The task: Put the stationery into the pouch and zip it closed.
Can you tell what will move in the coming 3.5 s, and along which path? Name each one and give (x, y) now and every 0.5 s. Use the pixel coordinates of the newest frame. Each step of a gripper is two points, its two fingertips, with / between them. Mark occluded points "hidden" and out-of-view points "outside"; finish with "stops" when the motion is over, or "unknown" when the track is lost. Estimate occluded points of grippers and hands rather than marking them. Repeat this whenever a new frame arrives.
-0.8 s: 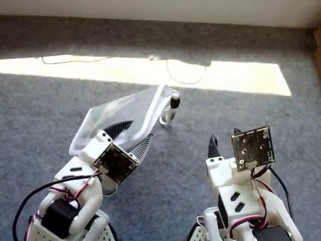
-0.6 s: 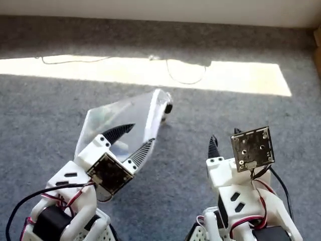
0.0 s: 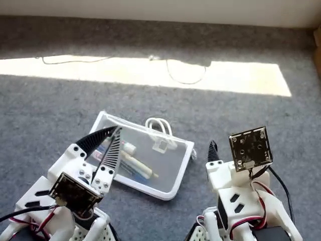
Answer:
left gripper: (118, 126)/(121, 128) (81, 122)/(84, 122) (77, 146)/(80, 146) (86, 163)/(88, 163) (87, 167)/(90, 167) stops
right gripper: (212, 141)/(215, 142) (210, 148)/(213, 147) (204, 164)/(207, 162) (204, 175)/(208, 175) (207, 178)/(210, 178) (210, 178)/(213, 178) (214, 178)/(217, 178) (214, 178)/(217, 178)

